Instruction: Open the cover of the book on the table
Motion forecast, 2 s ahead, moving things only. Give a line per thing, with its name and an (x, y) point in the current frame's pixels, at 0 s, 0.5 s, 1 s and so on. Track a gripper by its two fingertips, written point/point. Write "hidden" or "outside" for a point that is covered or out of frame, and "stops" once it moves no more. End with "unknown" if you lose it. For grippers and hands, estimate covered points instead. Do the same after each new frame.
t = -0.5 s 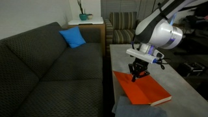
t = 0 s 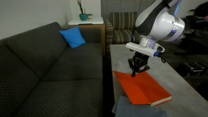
gripper: (133, 77)/(133, 77) (136, 76)/(133, 74) (140, 75)/(130, 70) (141, 74)/(127, 67) (142, 74)/(127, 68)

